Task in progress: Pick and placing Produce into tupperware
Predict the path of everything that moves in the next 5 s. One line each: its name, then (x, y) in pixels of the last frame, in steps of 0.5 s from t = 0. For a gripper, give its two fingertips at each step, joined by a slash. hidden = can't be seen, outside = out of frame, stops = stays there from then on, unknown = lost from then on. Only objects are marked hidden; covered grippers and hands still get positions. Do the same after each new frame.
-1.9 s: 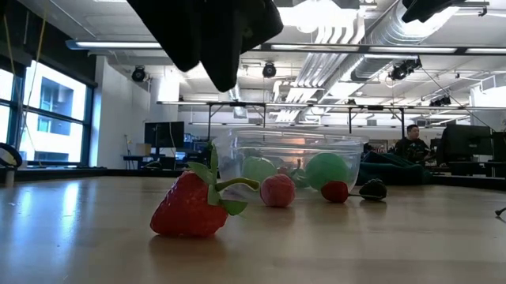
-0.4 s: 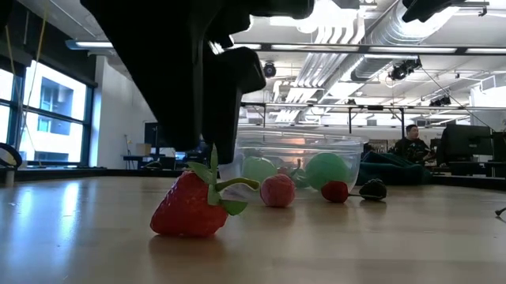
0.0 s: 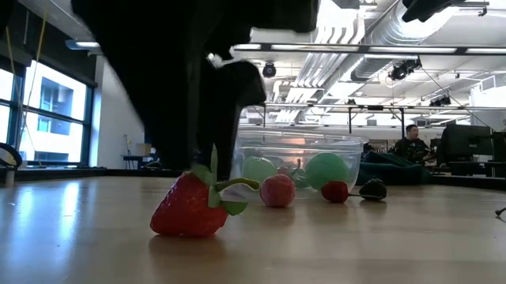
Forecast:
red strawberry with green stem: (196, 203) (196, 203) (196, 203) (198, 203) (200, 203) (199, 201) (198, 198) (261, 61) (292, 40) (299, 108) (296, 131)
robot's left gripper: (226, 176)/(195, 167) (224, 184)/(189, 175) (221, 200)/(179, 194) (226, 199)/(187, 192) (215, 225)/(184, 222) (215, 226)/(187, 226) (229, 212)/(205, 214) (289, 33)/(285, 26) (291, 60)/(290, 57) (303, 116)/(303, 113) (301, 138)/(301, 135)

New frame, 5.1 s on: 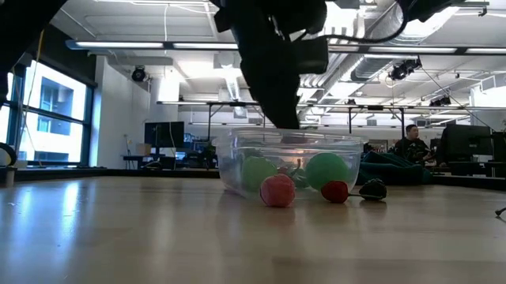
red strawberry with green stem: (296, 136) (295, 154) (295, 162) (294, 170) (294, 175) stops
robot's left gripper: (297, 142)/(297, 140) (299, 155)/(299, 152) (298, 156)/(298, 154) (297, 157)/(298, 153) (295, 115)/(294, 110) (276, 75)/(271, 71) (257, 78)/(250, 73) (223, 58)/(216, 54) (179, 53)/(175, 49) (167, 51)/(159, 46) (163, 45)/(149, 39)

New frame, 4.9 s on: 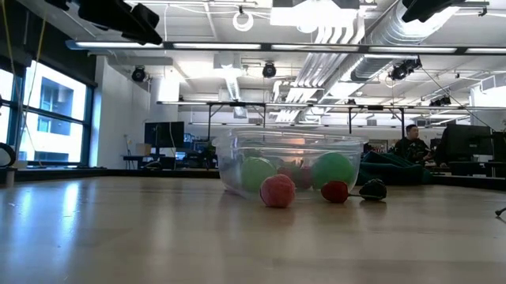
robot's left gripper: (161, 43)/(147, 36) (165, 49)/(154, 44) stops
robot's right gripper: (407, 18)/(405, 20) (406, 18)/(403, 20) (401, 14)/(400, 16) (370, 10)/(371, 13) (303, 61)/(307, 66) (298, 103)/(303, 105) (301, 150)/(307, 151) (300, 154)/(306, 154) (298, 153)/(304, 153) (295, 167)/(304, 167) (295, 172)/(312, 172)

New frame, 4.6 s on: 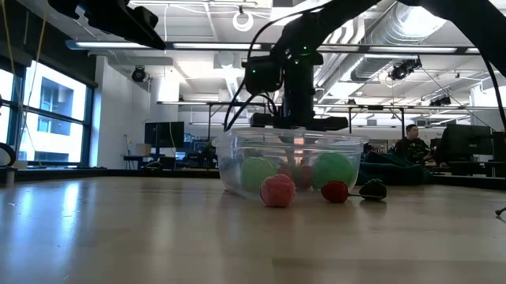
small red berry: hidden hidden hidden hidden hidden hidden hidden hidden hidden (281, 52) (285, 80)
robot's right gripper: (293, 167)/(304, 167) (293, 179)/(311, 179) (288, 182)/(306, 184) (291, 185)/(309, 186) (290, 187)/(308, 188) (291, 188)/(308, 189) (294, 188)/(306, 189) (287, 178)/(297, 178) (280, 126)/(288, 127) (276, 59)/(284, 61) (305, 53)/(313, 57)

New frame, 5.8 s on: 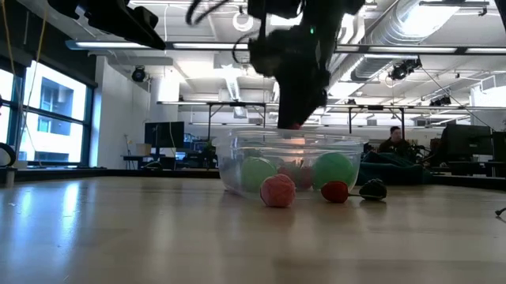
small red berry: (292, 124) (285, 149) (287, 164) stops
robot's right gripper: (283, 134)/(286, 137) (278, 151)/(283, 155) (275, 150)/(283, 156) (301, 44)/(309, 58) outside outside outside outside outside outside outside

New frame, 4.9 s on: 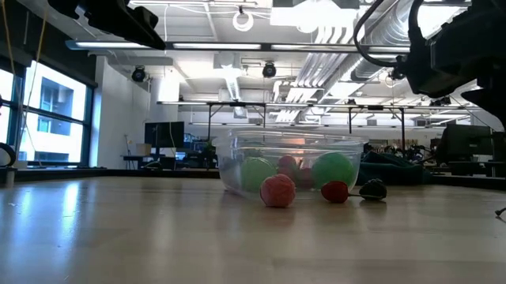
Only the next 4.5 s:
dark cherry with stem: (503, 211) (503, 211) (504, 212) (502, 211) hidden hidden hidden (298, 155) (299, 167) (304, 174)
robot's right gripper: outside outside outside outside (440, 110)/(449, 117) (313, 50)/(319, 58) (301, 136)/(305, 138) (294, 155)/(298, 157) (288, 152)/(296, 155) (303, 38)/(308, 48)

